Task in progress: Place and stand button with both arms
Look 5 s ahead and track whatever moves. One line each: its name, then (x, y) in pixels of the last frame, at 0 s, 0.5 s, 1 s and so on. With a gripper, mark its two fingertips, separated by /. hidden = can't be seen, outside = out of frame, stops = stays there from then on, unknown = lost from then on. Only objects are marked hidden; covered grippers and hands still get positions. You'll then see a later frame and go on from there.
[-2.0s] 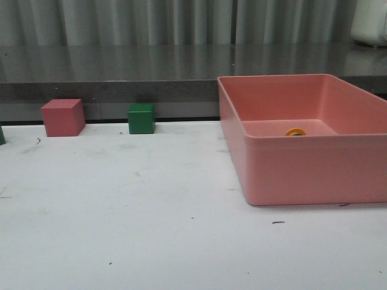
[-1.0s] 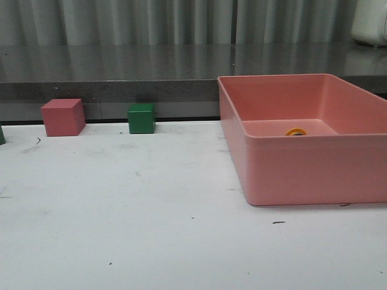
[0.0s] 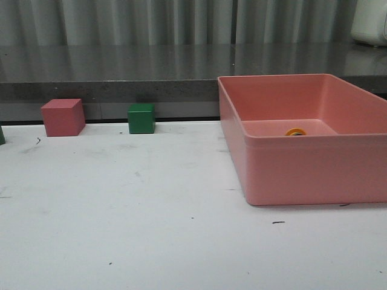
yellow-capped black push button: (304, 152) (304, 152) (304, 152) (304, 152) (304, 152) (304, 152) (304, 152) hidden (287, 92) (195, 112) (105, 141)
robot's right gripper: outside outside outside outside (317, 75)/(364, 78) (293, 124)/(336, 124) (284, 153)/(324, 155) (293, 156)/(316, 157) (279, 109)/(303, 110) (172, 95)/(201, 97) (89, 152)/(122, 154)

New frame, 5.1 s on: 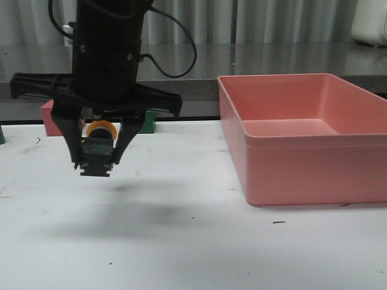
yellow-capped black push button: (99, 149) (94, 174) (100, 186) stops
robot's left gripper: outside outside outside outside outside outside outside outside outside (12, 6)/outside (51, 111)/(102, 112)
robot's right gripper: (84, 159)/(117, 161) (78, 190)/(107, 193) (79, 194)/(115, 196) (109, 144)/(149, 140) (165, 2)/(203, 4) outside outside outside stops

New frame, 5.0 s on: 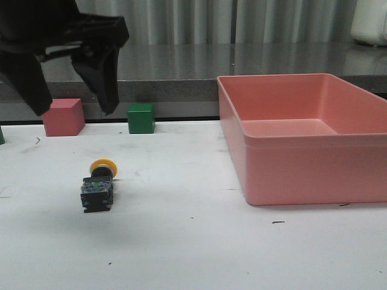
yellow-capped black push button: (100, 186) (100, 186) (100, 186) (102, 187) (98, 182) (91, 127) (60, 67) (1, 74) (17, 77) (34, 81) (33, 96)
robot's left gripper: (51, 111)/(102, 111) (64, 166)/(110, 163) (89, 184)/(131, 180) (97, 187)/(119, 185) (93, 184)/(114, 183) (89, 124)/(110, 123) (63, 58)/(84, 60) outside/(4, 78) outside/(2, 82) (32, 74)/(52, 76) (24, 84)/(43, 84)

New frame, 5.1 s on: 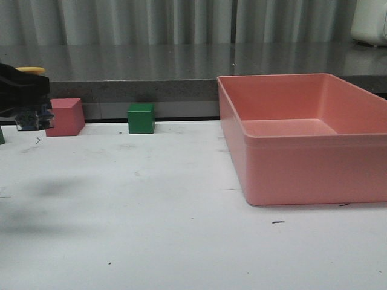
yellow-capped black push button: (33, 99) (44, 150) (45, 160) (44, 167) (43, 170) stops
robot's left gripper: (31, 94)/(49, 93) (44, 145)/(61, 144) (46, 159)/(62, 160) (45, 159)/(62, 160) (39, 159)/(68, 161) (29, 147)/(62, 150) (3, 108)/(40, 109) outside/(12, 70) outside/(26, 66) outside outside

